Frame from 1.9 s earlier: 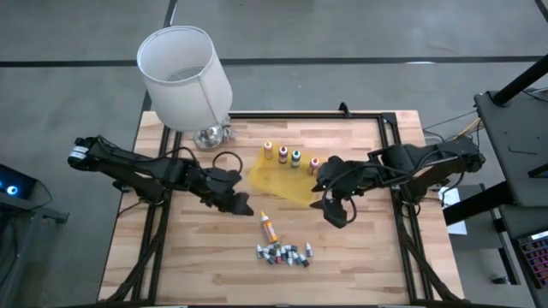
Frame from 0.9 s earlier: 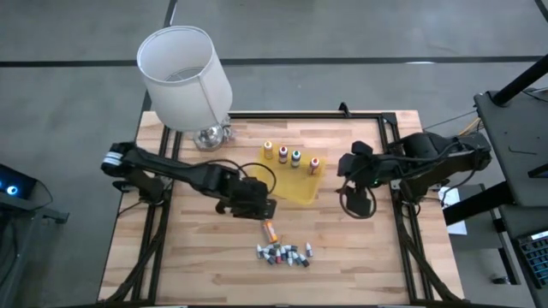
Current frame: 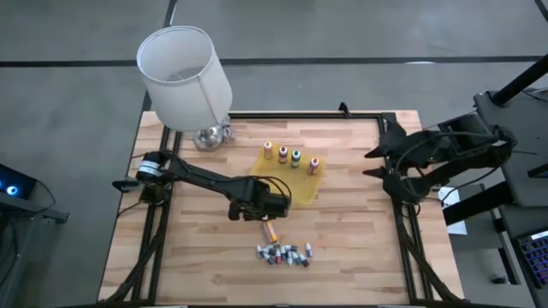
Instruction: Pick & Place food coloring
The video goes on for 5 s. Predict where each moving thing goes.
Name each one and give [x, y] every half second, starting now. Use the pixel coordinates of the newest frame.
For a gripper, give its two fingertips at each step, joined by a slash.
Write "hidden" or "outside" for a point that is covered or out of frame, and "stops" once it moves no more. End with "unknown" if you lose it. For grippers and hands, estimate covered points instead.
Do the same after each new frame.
yellow food coloring bottle: [269, 228] [269, 228] [269, 228] [269, 228] [269, 228] [269, 229] [270, 226] [276, 204] [270, 187] [265, 171] [261, 164]
robot's left gripper: [260, 217]/[269, 216] [272, 217]/[280, 216] [267, 217]/[276, 215] [261, 218]/[270, 216] [261, 221]/[269, 218] [263, 223]/[268, 221] [266, 219]/[271, 218] [277, 181]/[283, 181] [270, 149]/[275, 150] [264, 150]/[270, 151] [260, 152]/[265, 153]

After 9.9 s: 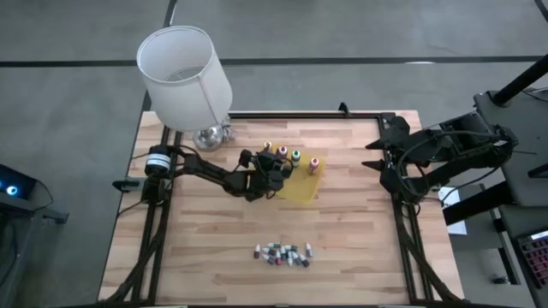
robot's left gripper: [271, 145]/[277, 147] [270, 143]/[276, 145] [272, 138]/[279, 140] [276, 136]/[283, 139] [286, 157]/[291, 163] [268, 161]/[270, 168] [265, 167]/[266, 175] [261, 167]/[260, 174] [272, 167]/[270, 174] [274, 173]/[270, 177] [276, 175]/[272, 179]

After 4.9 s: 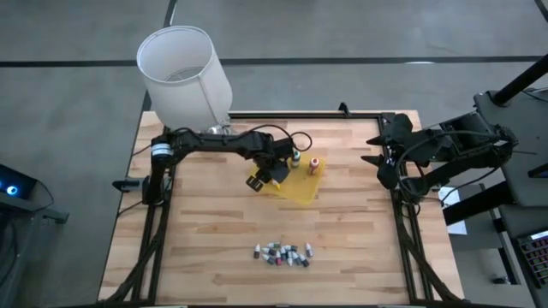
yellow food coloring bottle: [271, 175] hidden hidden hidden hidden hidden hidden hidden hidden [262, 174] [250, 176]
robot's left gripper: [276, 174]/[272, 179] [280, 174]/[273, 181] [283, 175]/[274, 181] [281, 179]/[272, 185] [280, 178]/[272, 183] [279, 179]/[274, 183] [285, 175]/[281, 178] [289, 176]/[286, 180] [284, 181]/[281, 186] [274, 181]/[272, 186] [263, 183]/[261, 188]

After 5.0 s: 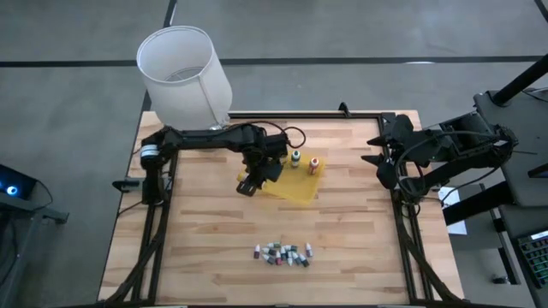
yellow food coloring bottle: [249, 176] [263, 170] [270, 163] [266, 158] [267, 157] [265, 155] [261, 156] [262, 158] [265, 163] [267, 164] [271, 164]
robot's left gripper: [264, 183]/[261, 188] [274, 171]/[273, 177] [277, 157]/[278, 163] [272, 151]/[274, 156] [273, 150]/[275, 155] [271, 148]/[273, 153] [266, 148]/[268, 153] [267, 151]/[269, 156] [269, 155]/[270, 159] [272, 156]/[273, 161] [277, 154]/[278, 158]

